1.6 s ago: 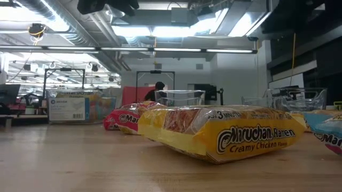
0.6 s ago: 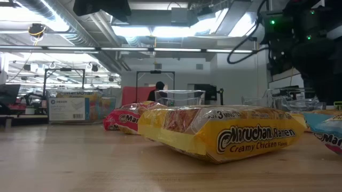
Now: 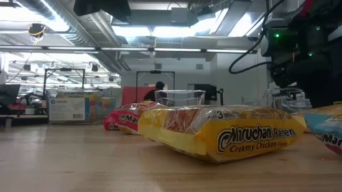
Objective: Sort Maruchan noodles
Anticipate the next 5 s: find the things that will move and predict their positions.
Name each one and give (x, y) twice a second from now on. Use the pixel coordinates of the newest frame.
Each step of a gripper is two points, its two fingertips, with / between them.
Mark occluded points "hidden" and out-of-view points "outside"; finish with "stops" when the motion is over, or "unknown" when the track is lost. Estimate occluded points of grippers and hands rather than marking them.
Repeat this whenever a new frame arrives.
yellow ramen packet: (320, 118) (287, 86) (254, 53) (258, 63) (269, 81) (274, 90) hidden hidden hidden hidden hidden
robot's left gripper: (125, 22)/(128, 17) (126, 22)/(129, 18) (127, 22)/(129, 18) (127, 22)/(129, 18) (124, 24)/(126, 20) (121, 26)/(123, 23) stops
robot's right gripper: (319, 121)/(322, 122) (288, 90)/(288, 90) (242, 34)/(242, 34) (254, 42)/(254, 42) (260, 75)/(260, 75) (264, 80)/(264, 80) (260, 80)/(260, 79) (264, 83)/(266, 82) (268, 95)/(273, 94) (273, 107)/(281, 104) (272, 112)/(282, 110)

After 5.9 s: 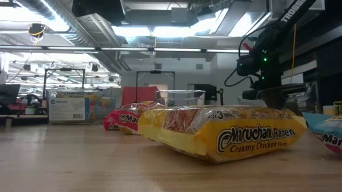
robot's left gripper: (119, 26)/(121, 22) (120, 26)/(122, 22) (120, 26)/(122, 22) (120, 26)/(122, 22) (117, 25)/(119, 21) (116, 25)/(117, 21) (114, 26)/(116, 22) (114, 26)/(115, 22) (114, 27)/(115, 23) stops
robot's right gripper: (272, 118)/(274, 118) (275, 116)/(276, 116) (273, 100)/(273, 100) (268, 106)/(278, 104) (263, 107)/(273, 106) (261, 105)/(271, 105) (261, 110)/(271, 111) (260, 113)/(270, 114) (256, 108)/(265, 108) (258, 111)/(268, 111) (260, 117)/(269, 117)

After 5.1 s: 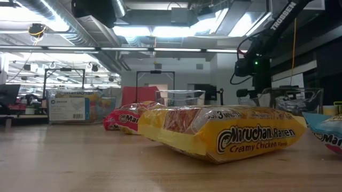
yellow ramen packet: hidden hidden (273, 112) (269, 107) (266, 101) (262, 97) (260, 99) (258, 100) stops
robot's right gripper: (260, 118)/(268, 117) (263, 116)/(263, 116) (261, 107)/(261, 107) (262, 98)/(262, 98) (264, 90)/(264, 90) (255, 86)/(255, 86) (255, 90)/(255, 90) (253, 92)/(253, 92) (256, 94)/(257, 92) (258, 96)/(258, 94) (262, 97)/(264, 93)

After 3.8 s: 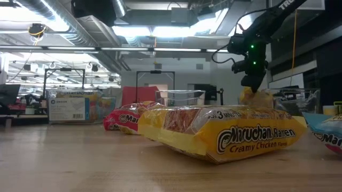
red ramen packet: hidden hidden hidden hidden hidden hidden hidden hidden (230, 81) (199, 48) (182, 40)
robot's left gripper: (111, 26)/(112, 22) (113, 25)/(114, 20) (113, 25)/(114, 20) (114, 25)/(115, 21) (116, 26)/(117, 21) (117, 26)/(118, 22) (117, 26)/(118, 22) (117, 26)/(118, 22) (120, 26)/(122, 22) (167, 21)/(171, 15) (170, 25)/(172, 19)
robot's right gripper: (253, 93)/(254, 92) (259, 95)/(260, 93) (260, 97)/(261, 95) (265, 97)/(267, 91) (259, 95)/(268, 93) (237, 90)/(242, 92) (231, 106)/(234, 109) (236, 112)/(237, 114) (232, 74)/(232, 74) (197, 32)/(197, 32) (186, 26)/(186, 26)

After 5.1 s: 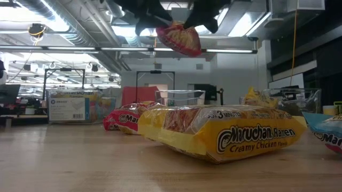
red ramen packet: (180, 39) (180, 43) (180, 46) (178, 55) (176, 69) (175, 82) (182, 86) (184, 90) (181, 97) (178, 103) (178, 103)
robot's left gripper: (169, 27)/(171, 20) (173, 37)/(176, 31) (178, 32)/(178, 32) (176, 34)/(176, 34) (173, 39)/(173, 39) (176, 63)/(176, 63) (182, 68)/(182, 68) (183, 72)/(183, 72) (179, 75)/(179, 74) (175, 73)/(176, 72) (113, 38)/(113, 35)
robot's right gripper: (183, 27)/(183, 27) (180, 29)/(180, 29) (182, 33)/(182, 33) (184, 36)/(184, 37) (186, 38)/(192, 44) (199, 40)/(207, 51) (199, 40)/(207, 51) (199, 42)/(207, 52) (199, 42)/(207, 52) (200, 43)/(209, 53) (214, 51)/(224, 58)

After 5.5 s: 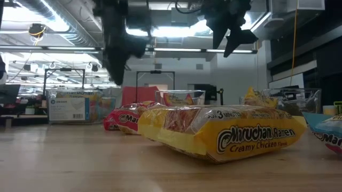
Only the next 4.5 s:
red ramen packet: (128, 117) (128, 116) (129, 115) (104, 92) (129, 84) (154, 76) (173, 72) (171, 83) (169, 95) (168, 101)
robot's left gripper: (118, 85)/(119, 84) (118, 114)/(119, 113) (115, 121)/(115, 121) (105, 69)/(105, 69) (148, 39)/(148, 39) (165, 48)/(165, 48) (176, 54)/(176, 54) (176, 64)/(176, 64) (170, 79)/(173, 77) (168, 91)/(171, 90)
robot's right gripper: (213, 49)/(224, 57) (213, 49)/(223, 57) (214, 49)/(224, 57) (214, 50)/(224, 58) (214, 44)/(224, 55) (227, 25)/(232, 43) (235, 26)/(240, 44) (248, 20)/(249, 40) (249, 26)/(251, 43) (248, 26)/(250, 43)

